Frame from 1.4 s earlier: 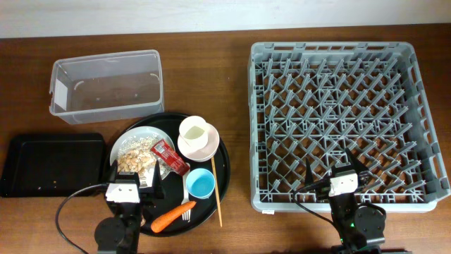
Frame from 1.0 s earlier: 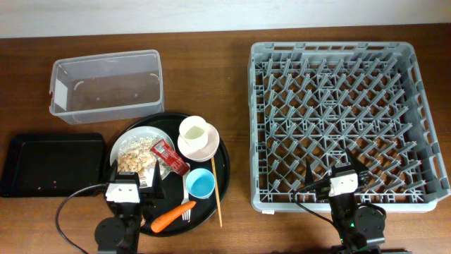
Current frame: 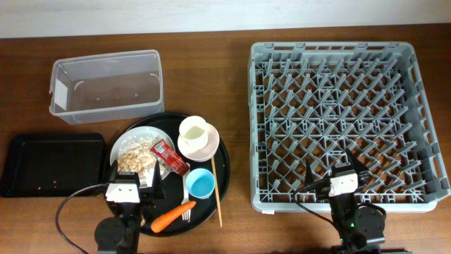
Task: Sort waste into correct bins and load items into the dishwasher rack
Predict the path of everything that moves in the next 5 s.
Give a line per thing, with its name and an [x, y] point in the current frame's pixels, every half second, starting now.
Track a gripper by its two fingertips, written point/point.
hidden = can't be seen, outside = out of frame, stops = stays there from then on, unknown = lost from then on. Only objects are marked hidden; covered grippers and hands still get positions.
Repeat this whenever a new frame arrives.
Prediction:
red snack wrapper: [170, 157] [170, 157] [170, 157] [170, 157] [170, 157] [170, 157] [170, 157] [170, 157] [166, 138] [135, 85] [134, 86]
robot's left gripper: [117, 161]/[155, 161] [119, 164]/[158, 166] [114, 163]/[154, 163] [123, 149]/[160, 147] [152, 157]/[176, 149] [156, 159]/[177, 151] [158, 158]/[175, 152] [159, 158]/[174, 153] [163, 130]/[163, 130] [114, 68]/[137, 60] [135, 154]/[157, 147]
robot's right gripper: [308, 159]/[345, 150] [305, 161]/[341, 154] [313, 170]/[351, 165] [313, 166]/[351, 164] stops

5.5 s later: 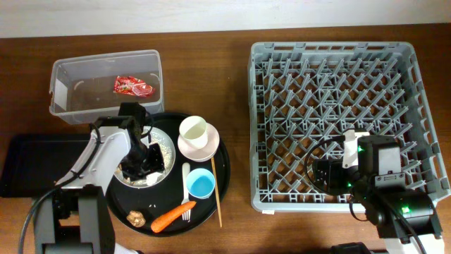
crumpled white tissue: [152, 176] hidden hidden [124, 91] [125, 99] [130, 103] [128, 102] hidden hidden hidden [126, 99]
robot's left gripper: [147, 178]/[162, 172] [155, 172]/[155, 172] [124, 74]/[126, 73] [114, 71]/[145, 60] [117, 84]/[148, 72] [129, 101]/[158, 88] [127, 105]/[157, 93] [116, 105]/[147, 93] [114, 112]/[146, 101] [123, 119]/[155, 108] [170, 127]/[202, 125]

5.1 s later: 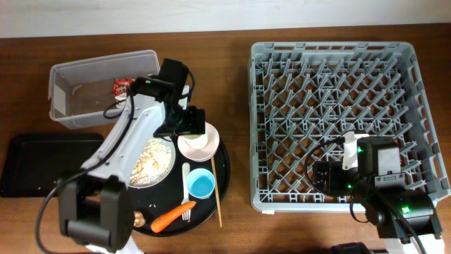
cream white cup: [194, 132] [201, 135] [228, 126] [255, 117] [265, 120] [263, 121] [262, 123] [310, 122] [385, 146] [411, 161] [405, 161]
robot's left gripper: [172, 132]/[202, 130] [188, 135]/[188, 135] [198, 98]/[198, 98] [245, 109]/[245, 109] [250, 112]/[250, 112] [250, 114]/[250, 114] [243, 113]/[248, 117] [187, 115]/[198, 117] [177, 116]/[188, 119] [173, 116]/[184, 118] [172, 116]/[184, 118]
robot's right gripper: [315, 168]/[352, 167] [315, 169]/[352, 167] [298, 146]/[332, 139] [263, 146]/[274, 119] [264, 143]/[271, 119] [265, 140]/[272, 119] [265, 138]/[271, 123] [294, 146]/[310, 144] [399, 148]/[417, 161] [406, 161]/[420, 176] [400, 157]/[413, 173]

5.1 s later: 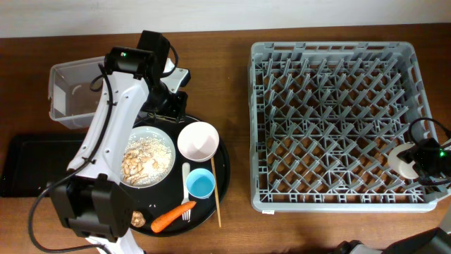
cream white cup: [405, 161] [404, 161] [394, 164] [390, 163] stops
light blue cup: [201, 183] [201, 183] [201, 183] [201, 183] [202, 180] [207, 155] [212, 130] [226, 116] [253, 123] [255, 122] [275, 119]
robot's left gripper: [172, 116]/[184, 118] [172, 116]/[184, 118] [172, 116]/[184, 118] [169, 126]/[183, 127] [161, 162]/[180, 164] [175, 179]/[193, 178] [188, 161]/[188, 161] [217, 110]/[217, 110] [244, 119]/[244, 119] [245, 118]/[245, 118] [222, 127]/[232, 126]
robot's right gripper: [400, 157]/[413, 173] [398, 156]/[414, 175] [396, 153]/[416, 178] [323, 140]/[347, 147] [299, 150]/[329, 150] [299, 150]/[330, 150] [298, 150]/[331, 149] [271, 134]/[285, 118] [268, 133]/[273, 112] [262, 133]/[264, 123] [284, 123]/[294, 118]

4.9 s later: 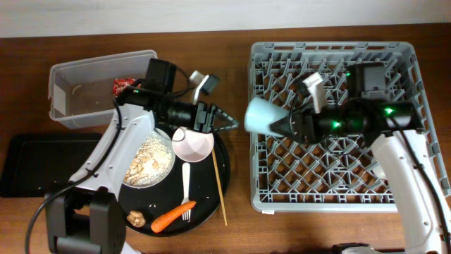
light blue cup: [266, 118] [333, 123] [400, 128] [410, 133] [409, 135] [411, 135] [411, 135] [411, 135] [411, 135] [411, 135] hidden
pink bowl: [193, 143] [193, 143] [193, 143] [193, 143] [193, 143] [193, 143] [193, 143] [193, 143] [195, 147] [233, 89] [414, 51]
robot's left gripper: [231, 123]/[238, 123] [197, 138]/[213, 137] [196, 138]/[212, 138] [196, 138]/[212, 138] [196, 138]/[212, 138] [157, 151]/[179, 148] [102, 165]/[124, 150] stops
robot's right gripper: [274, 126]/[282, 120] [384, 107]/[401, 113] [410, 128]/[424, 138] [400, 117]/[427, 138] [390, 118]/[416, 140] [282, 118]/[310, 108] [204, 135]/[225, 124] [209, 141]/[220, 137] [212, 142]/[213, 142] [260, 84]/[260, 84] [419, 60]/[419, 60]

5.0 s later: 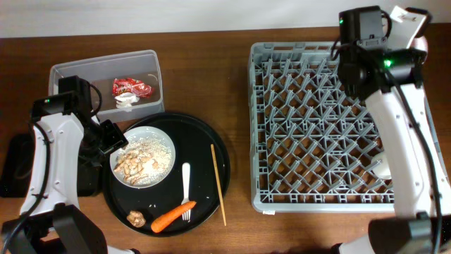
pink bowl: [414, 51] [438, 47] [401, 54] [374, 59] [384, 62] [379, 71] [361, 82] [358, 85] stops
robot's right gripper: [419, 60]/[419, 60] [444, 53]/[444, 53] [404, 64]/[404, 64] [384, 60]/[384, 60] [391, 68]/[391, 68] [379, 70]/[379, 70] [349, 94]/[371, 87] [316, 85]/[355, 87] [229, 152]/[259, 138] [201, 174]/[228, 164] [206, 179]/[224, 174]

